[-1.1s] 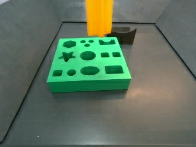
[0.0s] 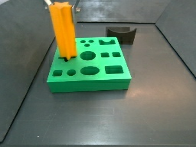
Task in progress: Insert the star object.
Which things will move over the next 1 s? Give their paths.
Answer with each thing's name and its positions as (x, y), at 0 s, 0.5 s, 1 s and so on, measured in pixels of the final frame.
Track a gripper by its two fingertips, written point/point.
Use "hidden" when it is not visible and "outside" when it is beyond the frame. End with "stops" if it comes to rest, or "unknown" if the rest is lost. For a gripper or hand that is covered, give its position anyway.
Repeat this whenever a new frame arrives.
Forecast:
orange star peg: (64, 31) (63, 35) (64, 41)
robot gripper: (54, 21)/(74, 23) (54, 26)/(73, 28) (55, 34)/(74, 36)

